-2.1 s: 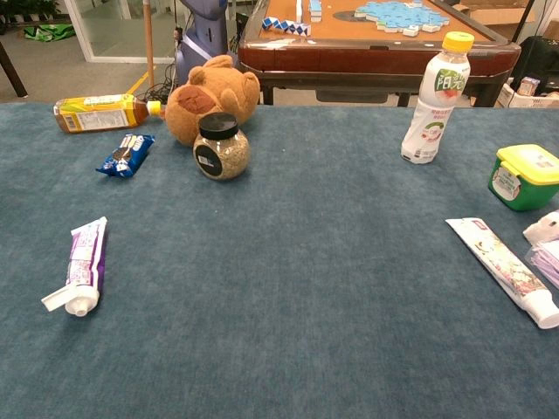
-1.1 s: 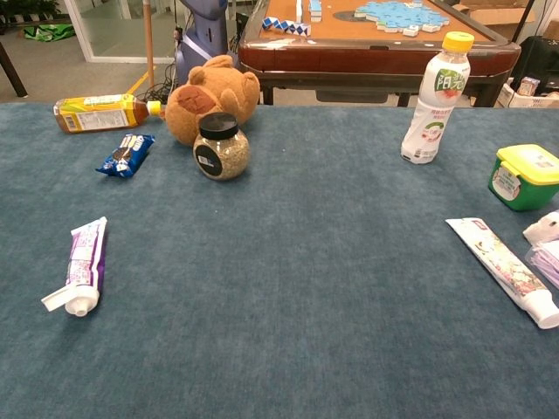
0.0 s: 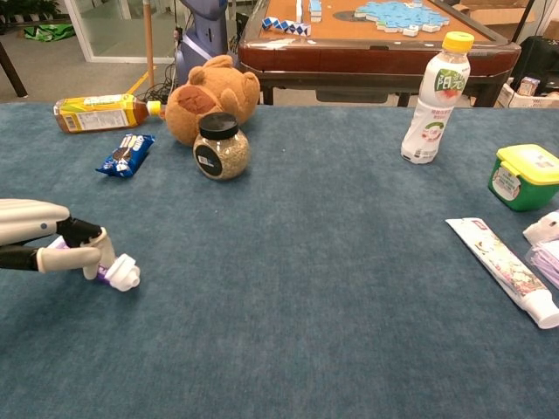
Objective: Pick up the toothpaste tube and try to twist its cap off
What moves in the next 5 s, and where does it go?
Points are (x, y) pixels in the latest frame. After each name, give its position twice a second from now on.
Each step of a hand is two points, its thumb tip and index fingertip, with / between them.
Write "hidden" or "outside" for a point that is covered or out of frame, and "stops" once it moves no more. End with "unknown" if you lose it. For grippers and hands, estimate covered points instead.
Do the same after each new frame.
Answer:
purple toothpaste tube: (94, 261) (100, 250) (100, 249) (100, 249) (98, 243) (98, 237) (100, 231) (99, 230) (95, 226) (101, 198) (154, 178)
left robot hand: (98, 255)/(108, 264) (87, 259)/(122, 223) (84, 274)/(124, 219) (101, 267)/(128, 223) (103, 252)/(120, 219) (92, 250)/(111, 219) (91, 243)/(109, 213) (98, 245)/(112, 218) (102, 233)/(107, 214) (108, 203)/(110, 180) (160, 184)/(163, 159)

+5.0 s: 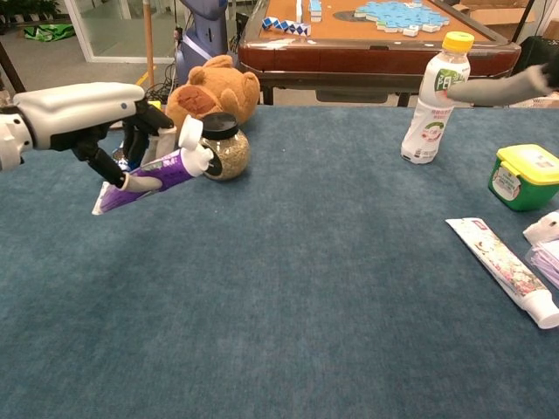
purple toothpaste tube: (154, 178) (181, 173) (187, 176) (188, 173) (183, 163) (188, 152) (186, 158) (202, 155) (218, 149) (226, 141) (230, 134)
left robot hand: (160, 184)/(163, 159) (187, 179)/(191, 154) (193, 182)/(197, 156) (194, 178)/(198, 153) (187, 172)/(190, 147) (190, 160)/(191, 134) (188, 166)/(189, 140) (203, 162)/(203, 136) (219, 159)/(219, 131) (228, 150)/(227, 122) (232, 142)/(230, 115)
right robot hand: (449, 92)/(437, 0) (325, 134)/(272, 67) (269, 156)/(224, 98) (264, 169)/(224, 118) (292, 175)/(254, 129) (291, 176)/(255, 130) (289, 109)/(249, 0) (231, 84)/(240, 0) (202, 87)/(210, 12) (187, 76)/(201, 10) (179, 65)/(198, 4)

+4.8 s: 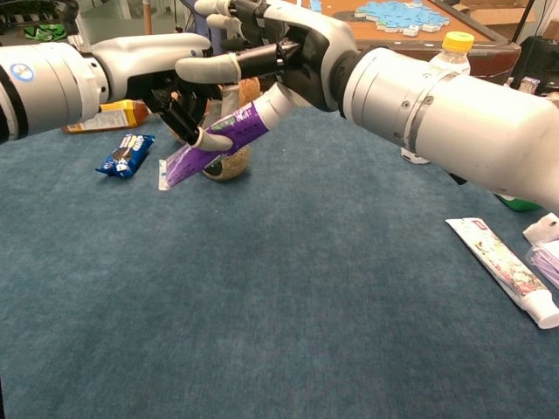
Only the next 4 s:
purple toothpaste tube: (229, 135) (231, 133) (223, 127) (223, 128) (215, 140) (191, 166) (148, 206) (153, 237) (154, 246)
left robot hand: (231, 144)/(230, 116) (233, 140)/(231, 113) (230, 133)/(225, 107) (230, 134)/(224, 108) (216, 146)/(214, 121) (193, 172)/(194, 148) (151, 211)/(159, 191) (129, 218)/(157, 190) (67, 169)/(96, 142)
right robot hand: (178, 68)/(197, 6) (179, 59)/(199, 2) (182, 56)/(203, 1) (184, 47)/(208, 0) (199, 36)/(218, 0) (245, 7)/(268, 0) (323, 7)/(343, 0) (391, 26)/(407, 0) (499, 87)/(530, 21)

